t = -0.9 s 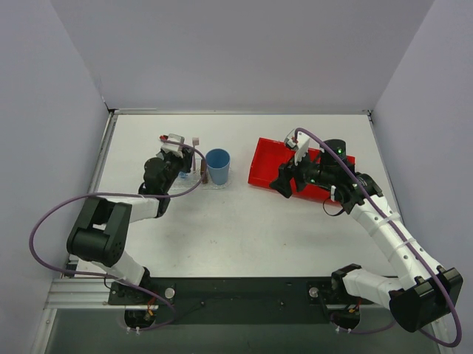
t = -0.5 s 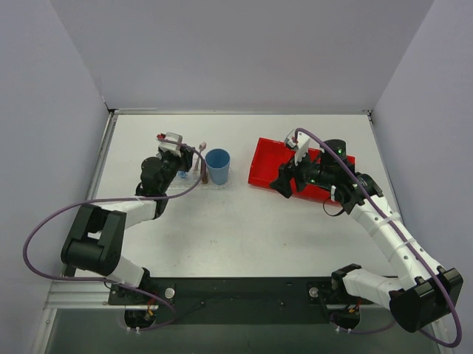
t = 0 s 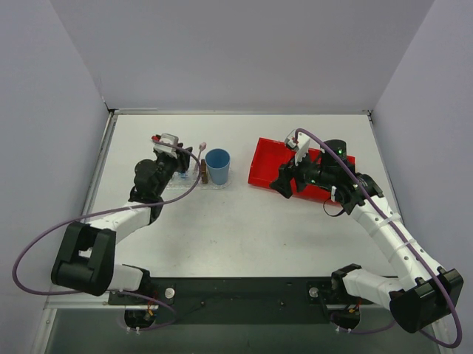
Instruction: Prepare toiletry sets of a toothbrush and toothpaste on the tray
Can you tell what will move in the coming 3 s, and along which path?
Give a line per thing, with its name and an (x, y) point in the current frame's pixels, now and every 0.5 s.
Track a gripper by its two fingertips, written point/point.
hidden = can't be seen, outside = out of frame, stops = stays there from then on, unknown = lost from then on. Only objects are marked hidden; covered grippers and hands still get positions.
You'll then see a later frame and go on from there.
robot's left gripper: (182, 144)/(192, 147) (170, 142)/(184, 147) (152, 141)/(176, 146) (139, 146)/(166, 152) (127, 154)/(156, 159) (133, 159)/(161, 163) (135, 158)/(162, 162)
robot's right gripper: (270, 184)/(280, 173) (273, 182)/(284, 170) (285, 173)/(299, 163) (310, 163)/(333, 158) (320, 167)/(350, 162) (320, 173)/(349, 169) (324, 172)/(353, 168)

